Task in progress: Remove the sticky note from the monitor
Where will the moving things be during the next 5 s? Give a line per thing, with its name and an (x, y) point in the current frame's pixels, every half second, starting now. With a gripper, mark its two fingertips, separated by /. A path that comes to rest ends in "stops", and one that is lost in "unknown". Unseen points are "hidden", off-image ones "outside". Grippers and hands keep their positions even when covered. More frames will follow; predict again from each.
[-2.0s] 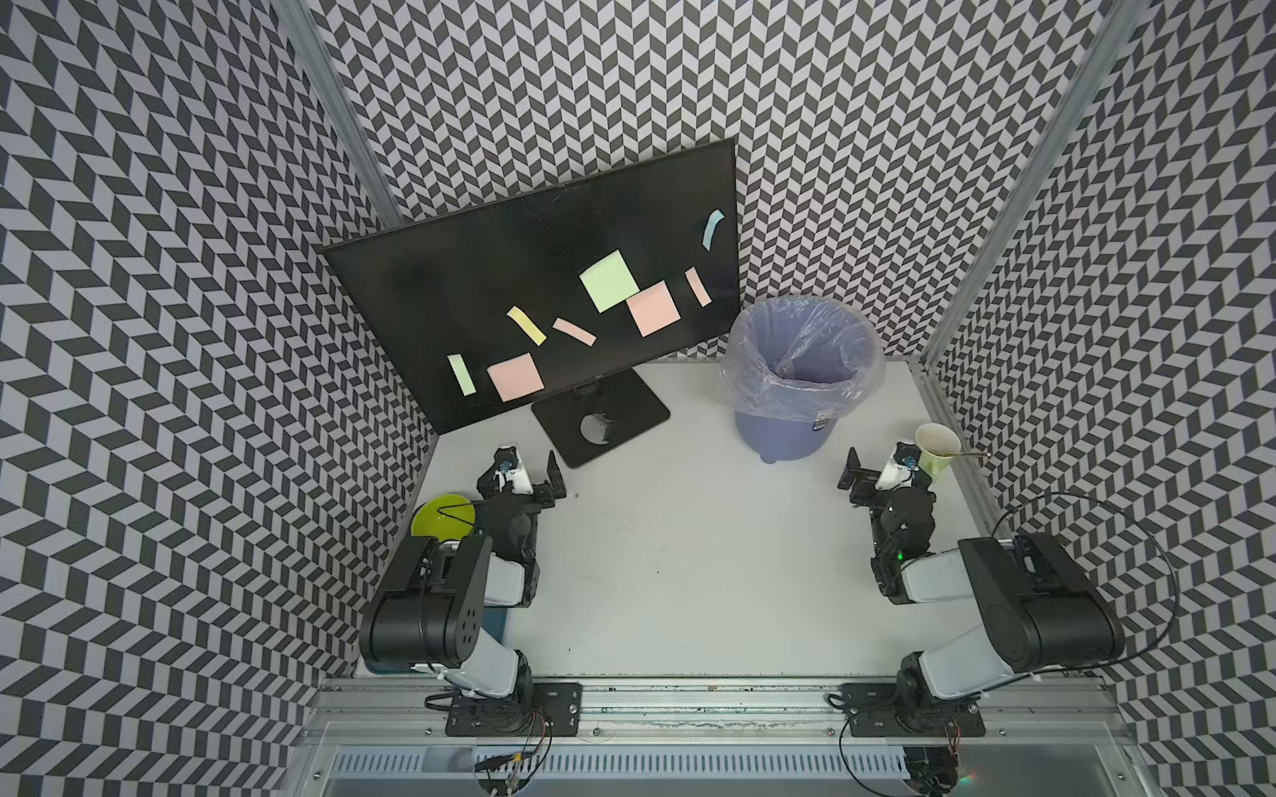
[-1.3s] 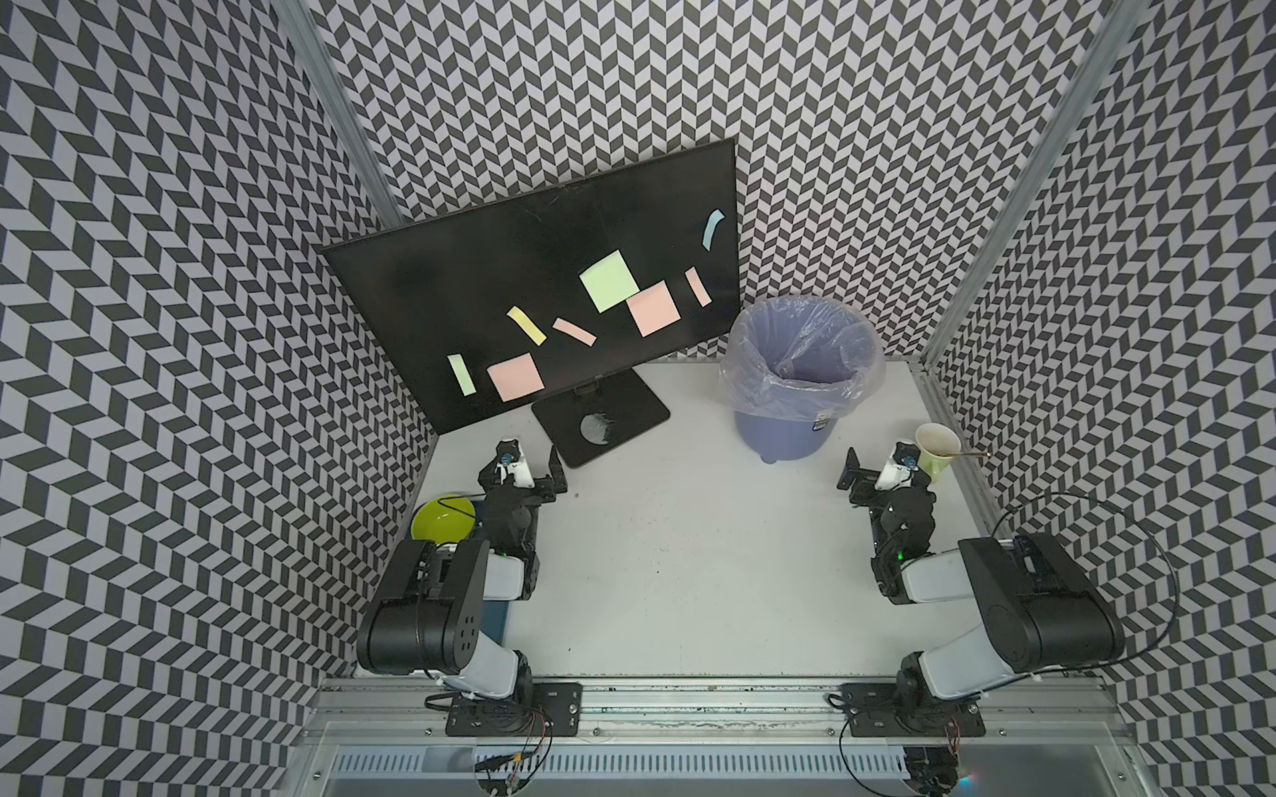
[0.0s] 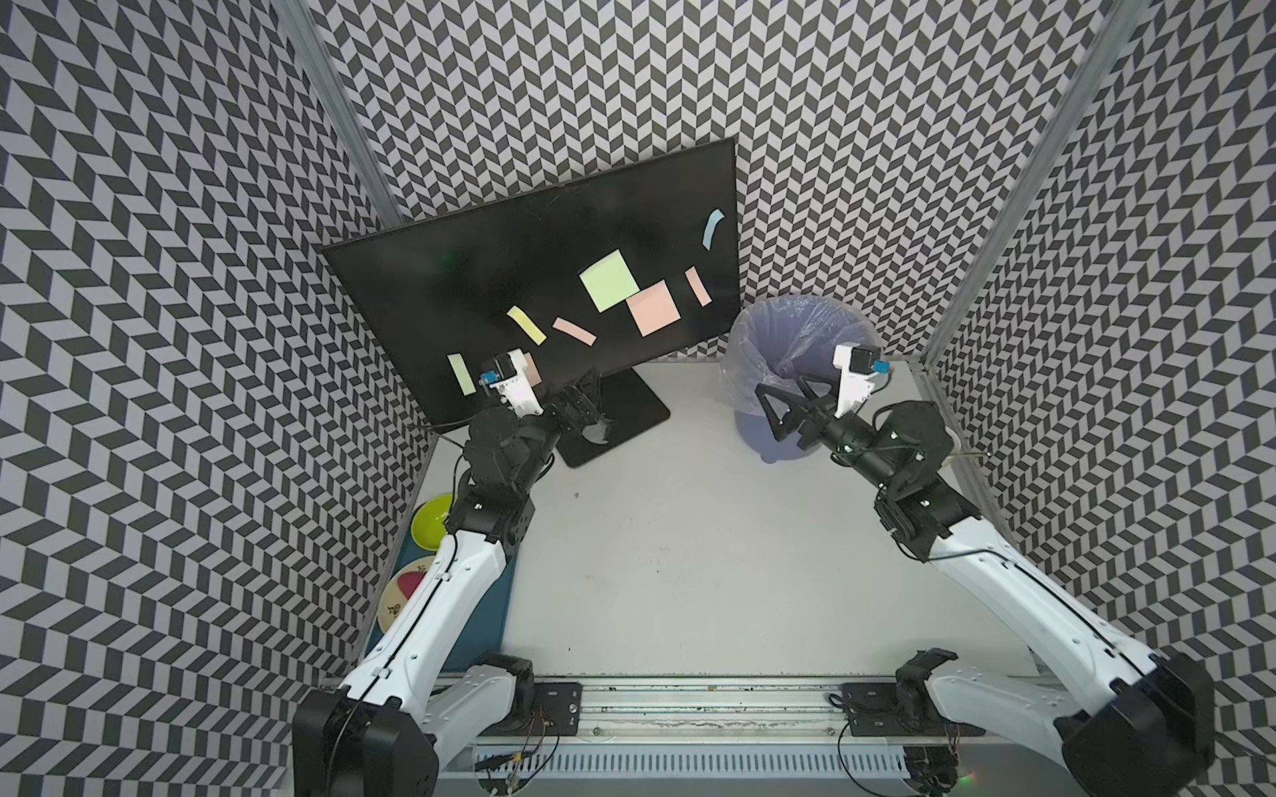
blue strip sticky note: (712, 229) (712, 229) (712, 229) (712, 229) (712, 229) (712, 229) (711, 228) (710, 229) (732, 243) (768, 258) (797, 271)
robot's left gripper: (554, 381)/(596, 370) (580, 351)/(619, 343) (583, 341)/(622, 333) (590, 344)/(627, 337) (591, 343)/(629, 336) stops
robot's right gripper: (758, 387)/(794, 374) (716, 299)/(738, 308) (700, 262)/(708, 283) (708, 235)/(709, 255) (708, 234)/(706, 251) (710, 237)/(708, 247) (712, 238)/(712, 239) (711, 241)/(710, 242) (719, 253)/(719, 254) (775, 237)/(776, 238) (798, 290)/(804, 290)

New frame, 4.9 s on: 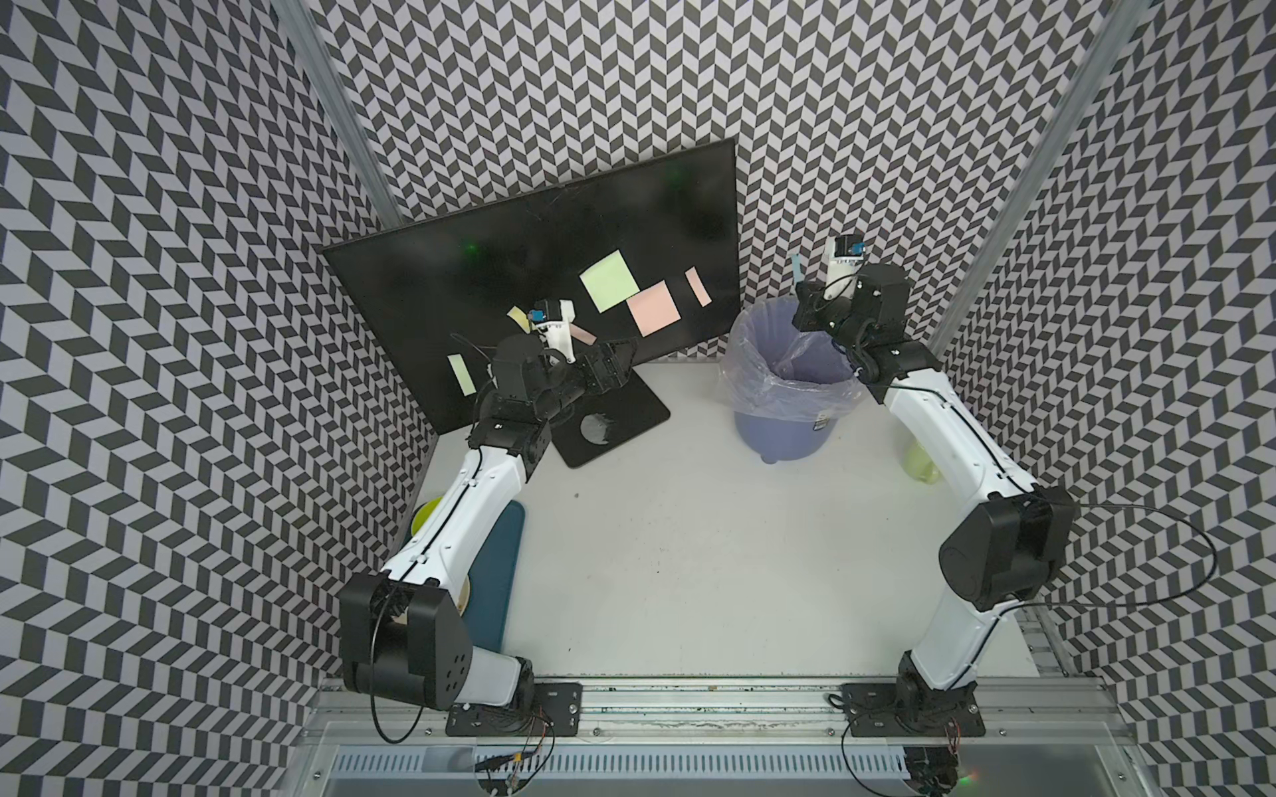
pink strip sticky note: (698, 287) (698, 287) (698, 287) (698, 287) (698, 287) (698, 287) (698, 287) (708, 285) (755, 280) (794, 304) hidden
robot's right gripper: (797, 285)/(799, 285) (786, 277)/(818, 273) (694, 291)/(725, 284) (692, 288)/(716, 286) (691, 292)/(713, 291) (692, 291)/(705, 291) (695, 291)/(698, 291) (700, 292)/(701, 292) (772, 292)/(774, 292) (809, 311)/(825, 310) (789, 309)/(836, 304)

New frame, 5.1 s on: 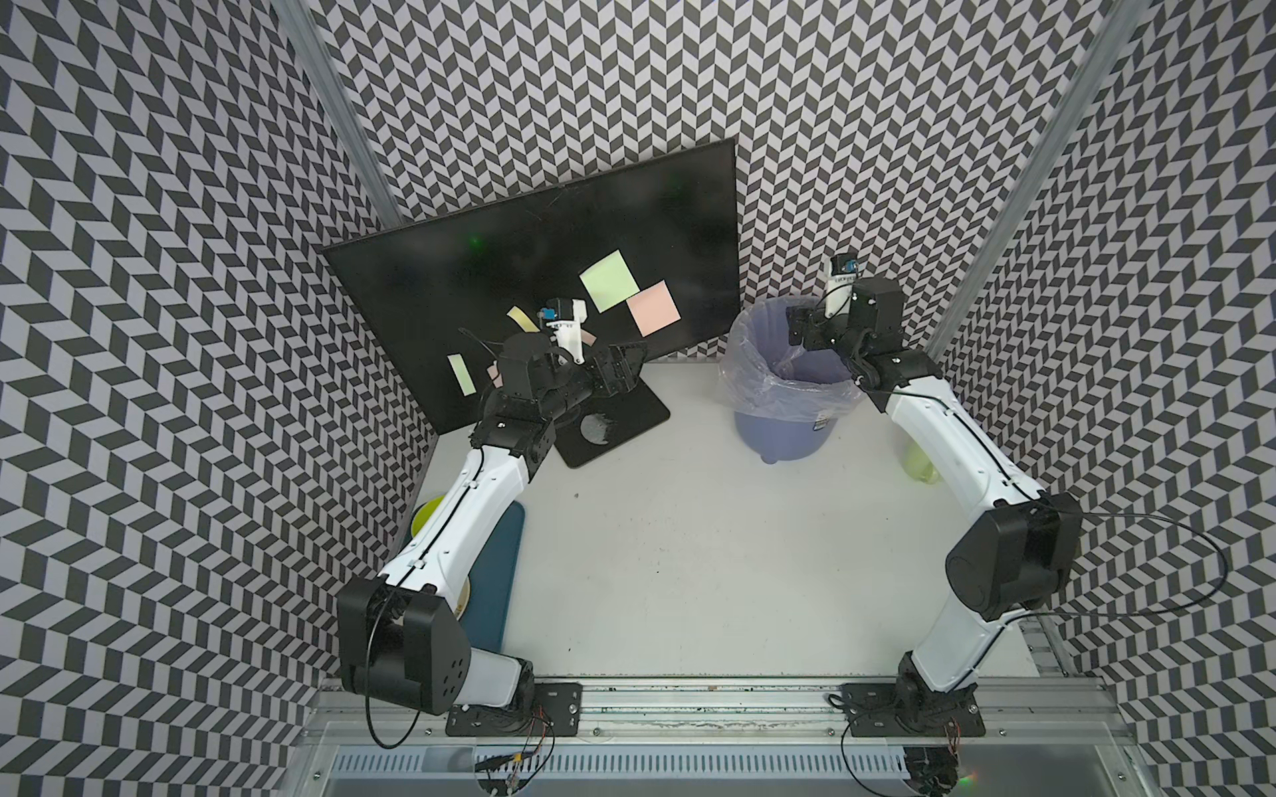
pink square sticky note: (652, 307) (652, 307) (652, 307) (652, 307) (652, 307) (652, 307) (652, 305) (652, 307) (654, 307) (734, 277) hidden
robot's left gripper: (609, 349)/(648, 346) (607, 349)/(646, 346) (596, 346)/(636, 343) (584, 342)/(623, 339) stops
robot's right gripper: (786, 310)/(834, 304) (741, 318)/(789, 307) (675, 315)/(710, 310) (647, 325)/(675, 329) (638, 317)/(665, 321) (640, 333)/(663, 345) (641, 317)/(658, 329) (646, 312)/(655, 320) (650, 318)/(651, 319) (720, 293)/(721, 293) (806, 306)/(818, 307)

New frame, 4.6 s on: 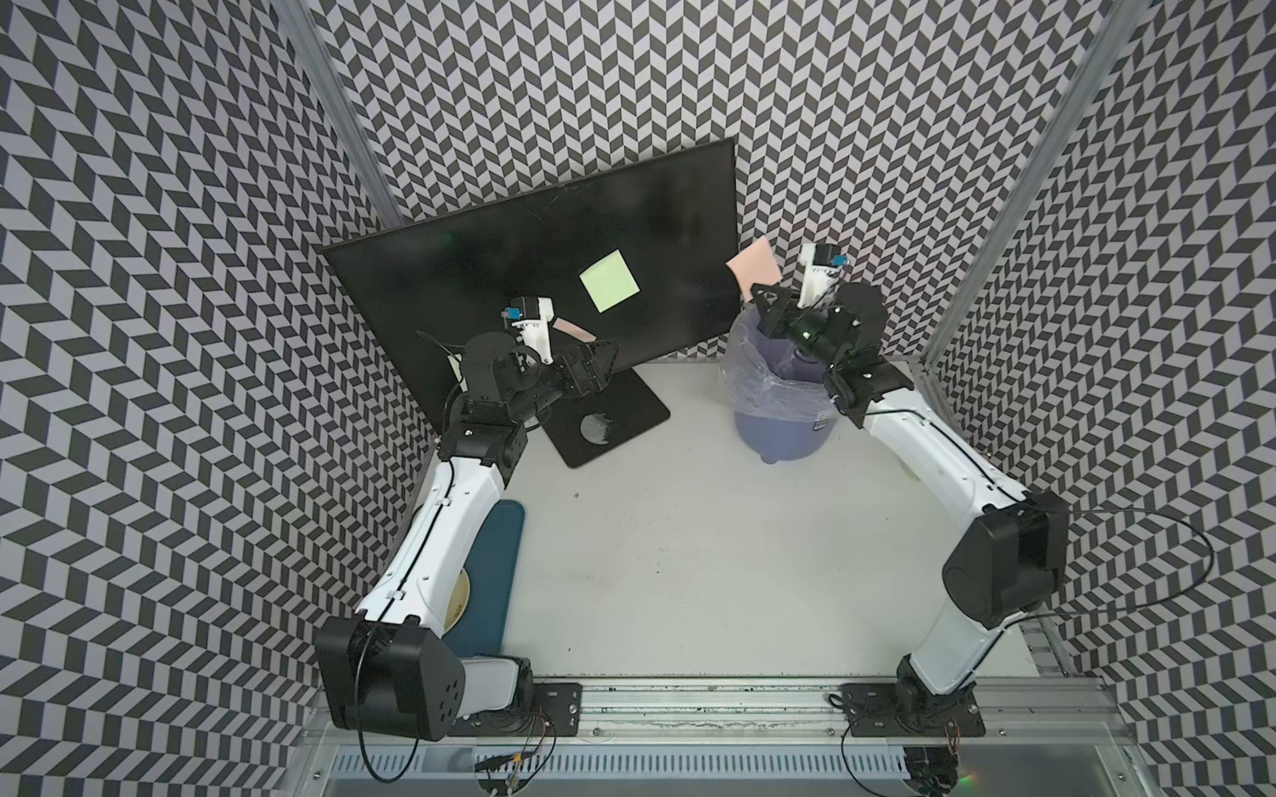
green square sticky note: (608, 281) (608, 281) (608, 281) (608, 281) (608, 281) (608, 281) (612, 279) (622, 275) (772, 267) (813, 343) (809, 347)
robot's left gripper: (579, 349)/(619, 344) (578, 347)/(617, 342) (562, 345)/(601, 338) (548, 345)/(589, 338) (547, 351)/(588, 344) (543, 353)/(584, 347) (544, 354)/(584, 347) (543, 356)/(583, 349) (549, 360)/(585, 349) (573, 359)/(605, 344) (578, 358)/(604, 337)
robot's right gripper: (754, 286)/(756, 287) (800, 307)/(825, 307) (723, 308)/(761, 306) (646, 295)/(668, 303) (615, 280)/(632, 288) (611, 283)/(626, 292) (616, 287)/(617, 287) (632, 280)/(633, 280) (771, 275)/(773, 275) (812, 288)/(838, 289) (785, 306)/(831, 304)

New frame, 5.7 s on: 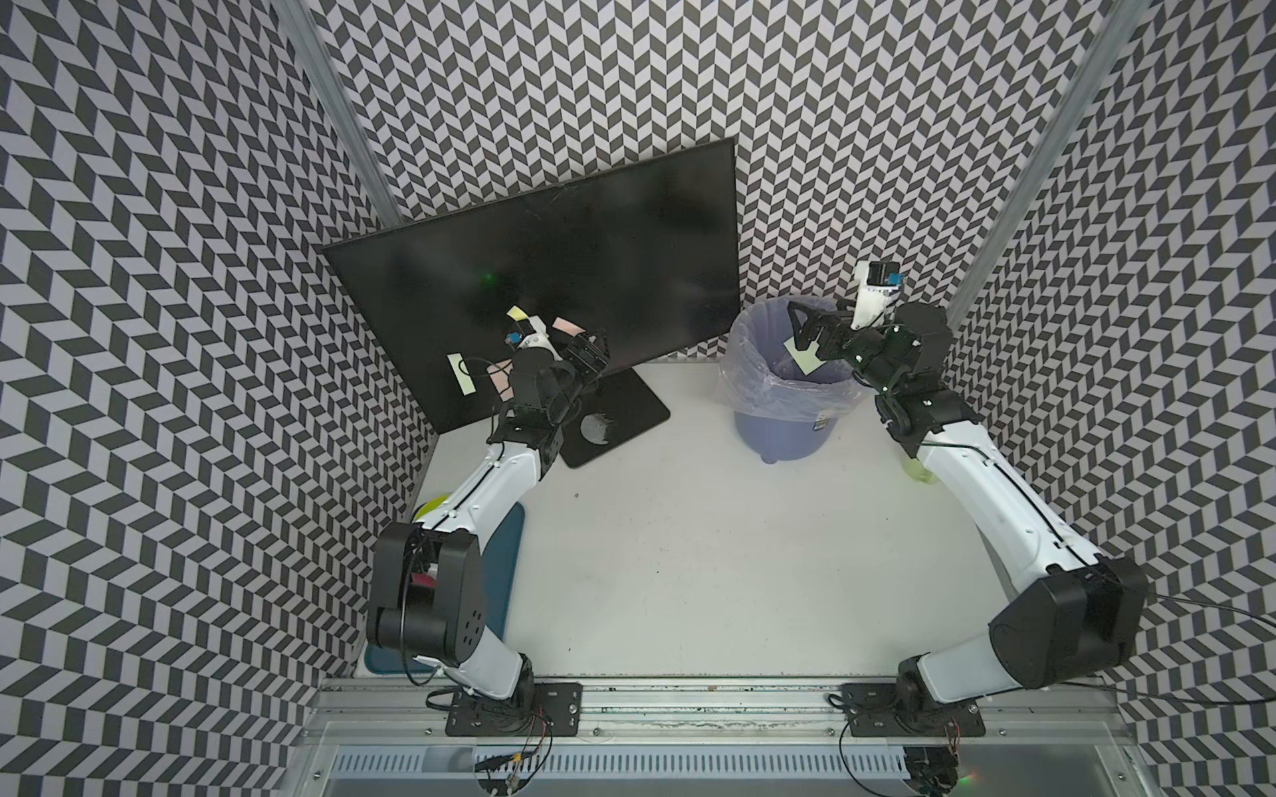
pink strip sticky note: (574, 331) (574, 331) (574, 331) (574, 330) (578, 314) (646, 296) (724, 331) (731, 333) (734, 339) (734, 345) (803, 299)
robot's left gripper: (580, 351)/(601, 330) (591, 336)/(605, 322) (594, 326)/(597, 324) (598, 325)/(599, 324) (604, 318)/(605, 317) (659, 318)/(659, 318) (726, 362)/(727, 362) (731, 368)/(732, 368) (736, 370)/(737, 370) (726, 362)/(745, 376) (659, 346)/(703, 369)
robot's right gripper: (789, 305)/(836, 302) (789, 309)/(835, 307) (791, 306)/(837, 304) (790, 311)/(835, 309) (791, 312)/(836, 311) (789, 315)/(832, 310) (757, 332)/(778, 317) (723, 350)/(735, 339) (723, 346)/(727, 341) (727, 345)/(728, 344) (801, 295)/(804, 295)

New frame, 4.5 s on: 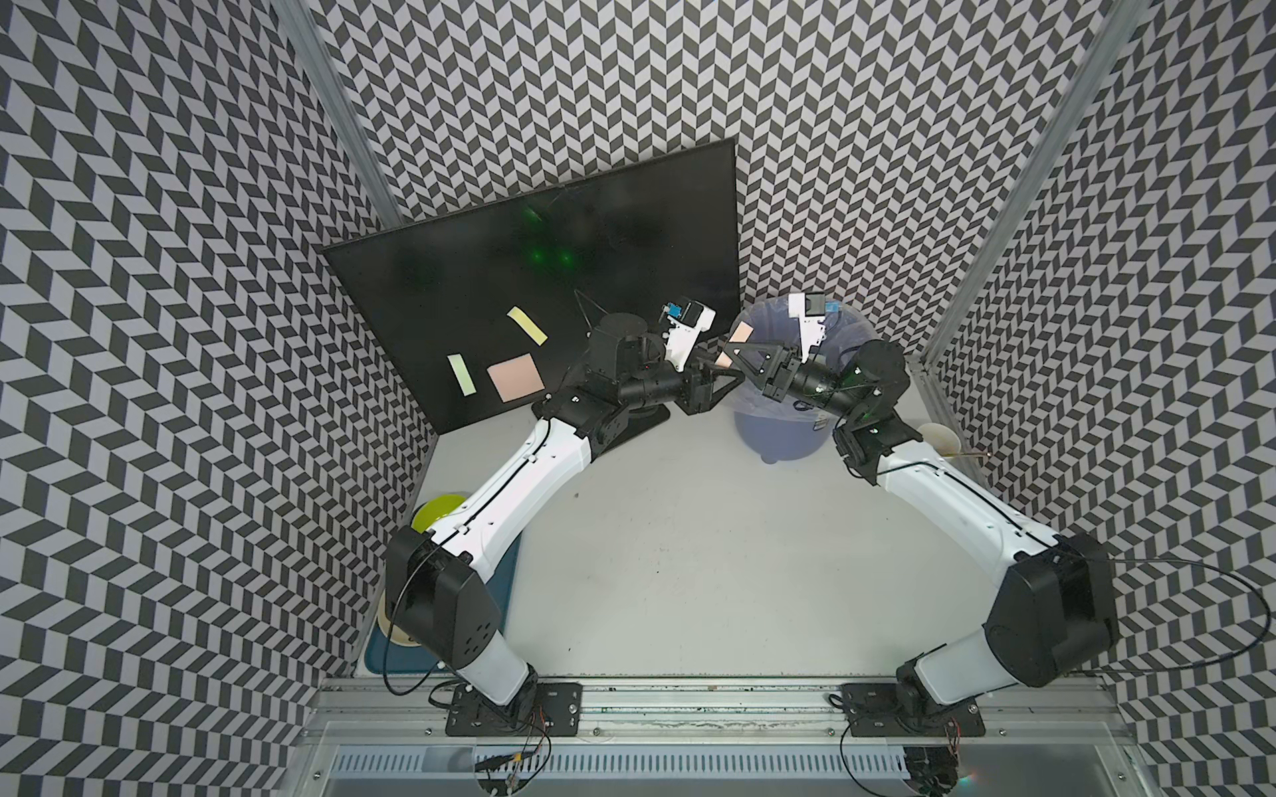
pink strip sticky note: (734, 345) (803, 299) (792, 342) hidden hidden hidden hidden hidden hidden hidden hidden
robot's left gripper: (726, 362)/(745, 376) (659, 346)/(703, 369) (585, 360)/(634, 363) (546, 377)/(593, 370) (539, 387)/(585, 378) (530, 400)/(574, 389) (517, 435)/(549, 416) (514, 418)/(539, 401) (501, 403)/(524, 386) (502, 395)/(524, 379) (516, 376)/(535, 365)
robot's right gripper: (727, 345)/(728, 344) (801, 295)/(804, 295) (798, 304)/(825, 303) (794, 305)/(846, 299) (792, 326)/(843, 315) (770, 335)/(808, 319) (764, 341)/(795, 323) (763, 346)/(792, 327) stops

